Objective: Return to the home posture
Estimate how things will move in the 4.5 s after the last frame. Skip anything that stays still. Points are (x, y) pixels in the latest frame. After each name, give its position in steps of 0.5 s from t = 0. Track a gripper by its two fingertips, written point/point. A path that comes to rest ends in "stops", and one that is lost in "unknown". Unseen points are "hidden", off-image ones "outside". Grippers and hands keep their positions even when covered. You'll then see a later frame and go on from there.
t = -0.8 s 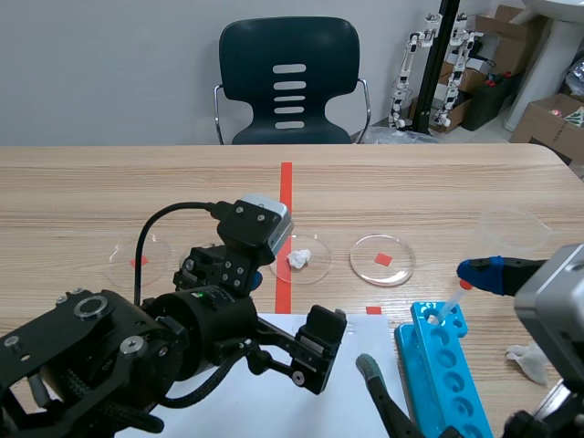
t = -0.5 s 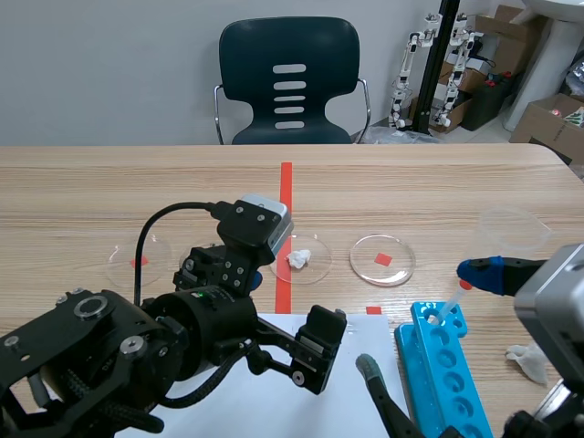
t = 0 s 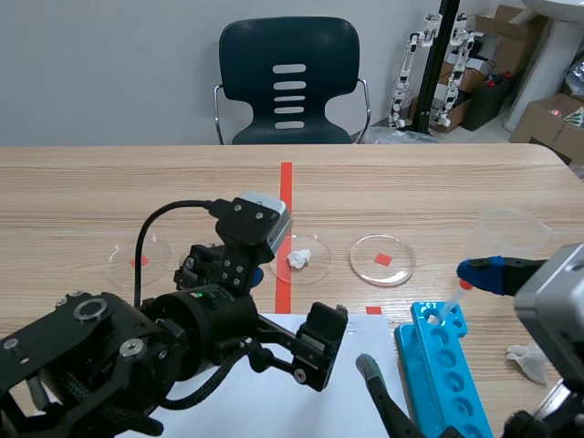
robot's left gripper: (267, 276)/(338, 311) (215, 272)/(286, 311) (123, 257)/(197, 298) (72, 264)/(153, 311) (76, 281)/(156, 341) stops

